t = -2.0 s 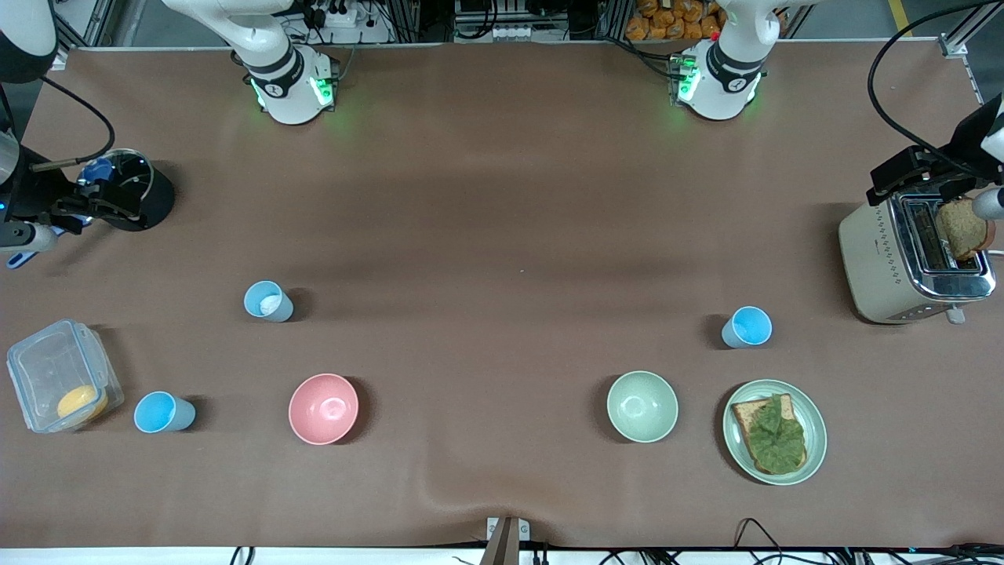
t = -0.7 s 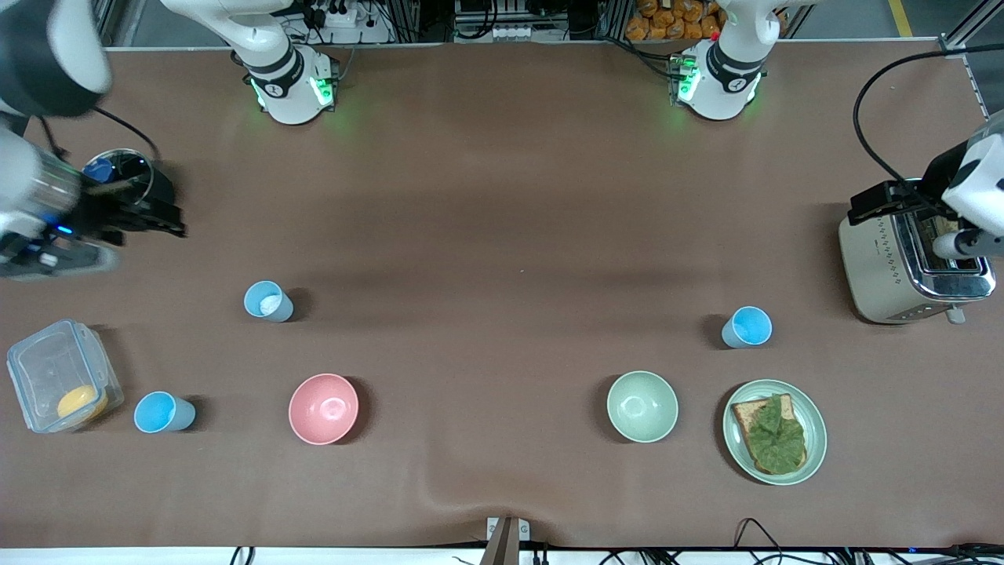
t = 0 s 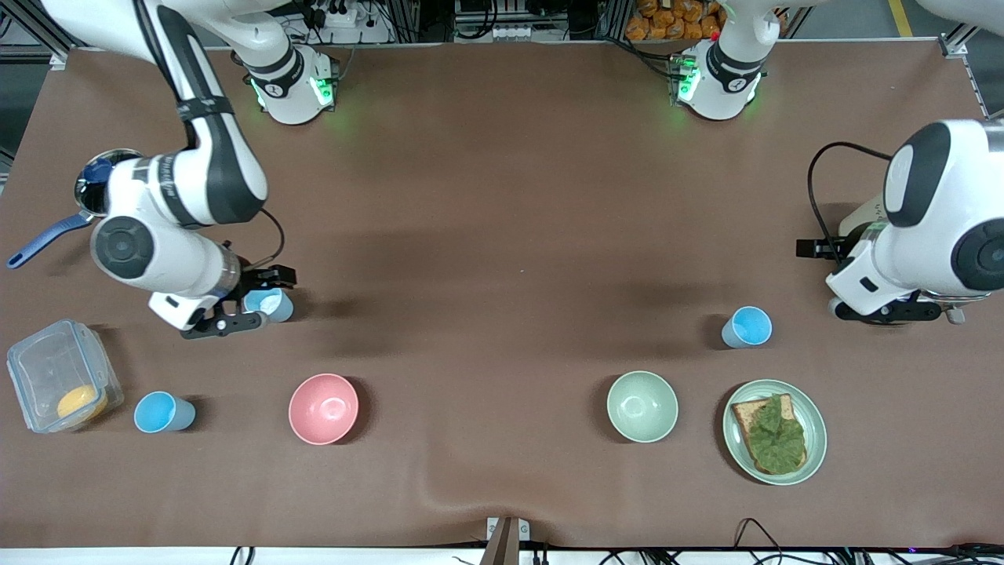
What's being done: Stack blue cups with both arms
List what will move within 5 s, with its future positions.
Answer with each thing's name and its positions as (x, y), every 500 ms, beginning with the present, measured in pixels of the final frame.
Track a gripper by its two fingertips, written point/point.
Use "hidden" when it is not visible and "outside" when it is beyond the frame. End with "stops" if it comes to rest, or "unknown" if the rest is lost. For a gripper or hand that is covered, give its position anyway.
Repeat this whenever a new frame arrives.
pale blue cup with white inside: (268, 301) (268, 301) hidden hidden hidden (430, 267) (486, 259) (499, 257) stops
robot's left gripper: (807, 248)/(866, 246) (804, 260)/(856, 258) (779, 285)/(828, 284) (774, 324)/(820, 319) (769, 329)/(816, 324) (751, 327)/(797, 323) (744, 337)/(788, 332) (749, 341)/(790, 336) (760, 338)/(781, 335) stops
robot's right gripper: (242, 291)/(288, 284) (260, 294)/(303, 289) (282, 300)/(292, 299) (279, 299)/(281, 299) (333, 280)/(335, 280) (441, 258)/(443, 258) (498, 257)/(500, 258) (507, 254)/(509, 255) (506, 256)/(514, 259) (479, 243)/(516, 258) (389, 227)/(439, 238)

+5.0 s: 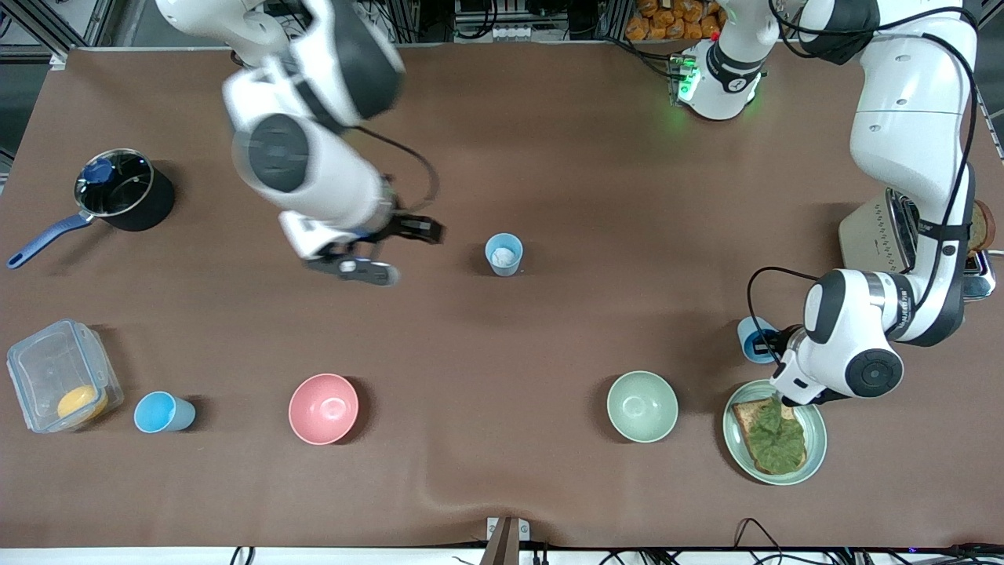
bright blue cup: (761, 339) (767, 341) (783, 343) (744, 335) (657, 319) (588, 282) (522, 244) (510, 240) (504, 241) stops
robot's left gripper: (767, 336)/(774, 334) (776, 337)/(778, 336) (796, 338)/(798, 337) (768, 332)/(770, 331) (666, 307)/(668, 306) (595, 271)/(596, 270) (531, 237)/(532, 236) (523, 228)/(524, 227) (515, 230)/(516, 229) (514, 236)/(515, 235) (500, 246)/(521, 229)
robot's right gripper: (383, 226)/(433, 237) (233, 222)/(288, 223) (155, 229)/(215, 222) (134, 232)/(194, 227) (125, 223)/(186, 219) stops

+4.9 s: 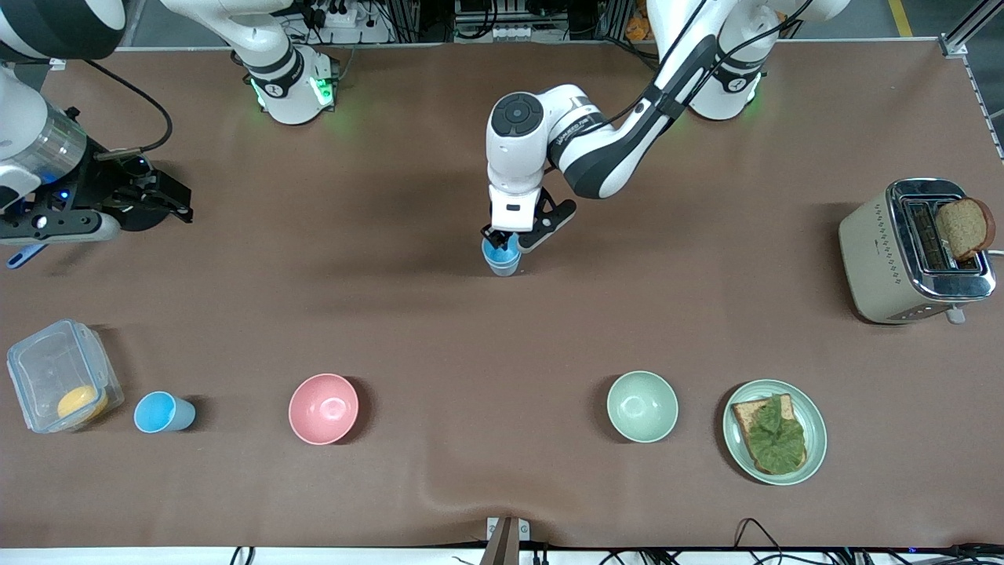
robot's left gripper: (502, 245)/(521, 230) (499, 254)/(533, 227) (547, 251)/(587, 218) (651, 205)/(699, 173) (820, 187)/(878, 164) (869, 162)/(934, 151) (855, 155)/(918, 149) (825, 176)/(888, 169) (835, 201)/(900, 199) (846, 202)/(912, 204) (845, 206)/(911, 208)

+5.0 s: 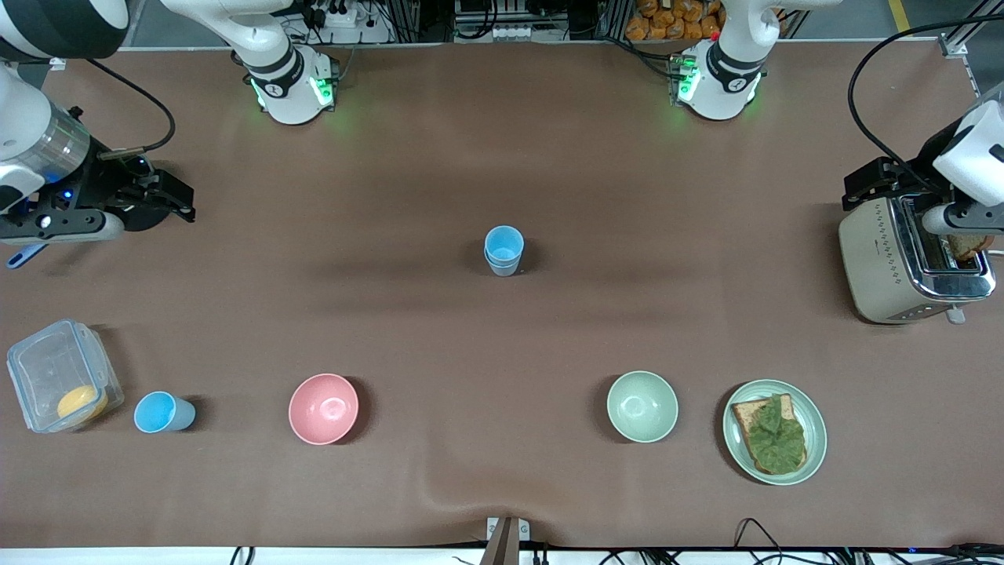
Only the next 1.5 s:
robot's left gripper: (846, 206)/(911, 208) (836, 205)/(902, 208) (847, 207)/(912, 209) (870, 208)/(937, 208)

